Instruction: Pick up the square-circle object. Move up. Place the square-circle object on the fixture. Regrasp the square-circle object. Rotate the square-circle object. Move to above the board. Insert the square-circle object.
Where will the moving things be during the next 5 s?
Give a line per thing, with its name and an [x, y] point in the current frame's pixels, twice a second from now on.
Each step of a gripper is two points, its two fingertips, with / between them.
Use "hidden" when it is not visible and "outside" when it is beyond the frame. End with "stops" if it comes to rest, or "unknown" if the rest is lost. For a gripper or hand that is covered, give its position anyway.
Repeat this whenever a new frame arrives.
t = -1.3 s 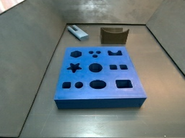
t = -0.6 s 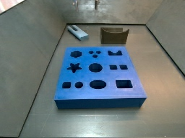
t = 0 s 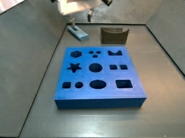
light blue square-circle two-pronged peg: [78, 33] [78, 33] [78, 33] [78, 33] [79, 33] [81, 32] [82, 28] [81, 21] [81, 13] [82, 4] [88, 1]
gripper: [89, 22]/[76, 26] [88, 30]/[74, 34] [90, 35]/[77, 39] [90, 35]/[77, 40] [86, 36]/[80, 38] [88, 35]/[82, 37] [89, 32]/[83, 34] [89, 25]/[83, 27] [89, 16]/[83, 18] [89, 4]/[82, 5] [94, 2]/[86, 3]

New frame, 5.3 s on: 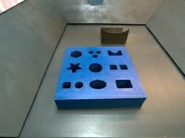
light blue square-circle two-pronged peg: [94, 1] [102, 2] [110, 3] [118, 3] [117, 5] [117, 8] [116, 13] [114, 24] [114, 32] stops
gripper: [100, 3]/[92, 4] [111, 4]/[102, 5] [119, 5]/[109, 6] [124, 6]/[115, 7] [124, 6]/[114, 7] [124, 6]/[114, 6] [123, 8]/[114, 7] [121, 23]/[112, 23] [126, 27]/[107, 27] [130, 11]/[109, 11] [127, 4]/[106, 3]

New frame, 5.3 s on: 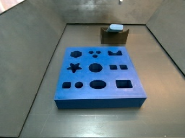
gripper: [119, 4]/[97, 3] [107, 4]/[85, 3] [100, 27]/[81, 24] [98, 32]/[83, 25] [97, 33]/[86, 22] [95, 34]/[90, 19] [92, 34]/[92, 15] [90, 33]/[92, 15] [90, 33]/[91, 14] [97, 33]/[97, 14] [105, 33]/[105, 14]

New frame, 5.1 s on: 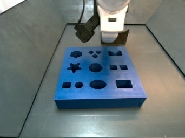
light blue square-circle two-pronged peg: hidden [114, 32] [114, 32] [107, 18] [96, 5] [88, 0] [85, 0] [84, 2] [82, 3] [81, 4] [82, 4]
gripper: [106, 33]/[107, 14] [111, 33]/[112, 15] [116, 30]/[116, 19] [108, 17]/[109, 8] [98, 2]/outside outside outside outside outside outside outside

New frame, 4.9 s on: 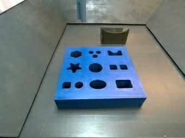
light blue square-circle two-pronged peg: [82, 4] [82, 5] [82, 5] [81, 9] [81, 20] [82, 25] stops
gripper: outside outside outside outside [77, 13]/[86, 13] [78, 17]/[87, 17] [78, 17]/[87, 17] [73, 15]/[92, 15] [71, 1]/[92, 1] [71, 2]/[91, 0] [72, 3]/outside

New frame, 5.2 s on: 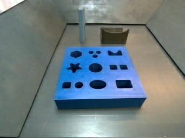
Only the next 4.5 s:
light blue square-circle two-pronged peg: [82, 24] [82, 24] [82, 24] [82, 24] [82, 24] [82, 24] [82, 24] [82, 24] [81, 24] [78, 20]
gripper: [73, 4]/outside [76, 4]/outside [80, 5]/outside [84, 4]/outside [87, 4]/outside [89, 3]/[73, 0] [91, 2]/[71, 1] [91, 3]/[70, 3] [91, 17]/[72, 16] [84, 17]/[76, 17]

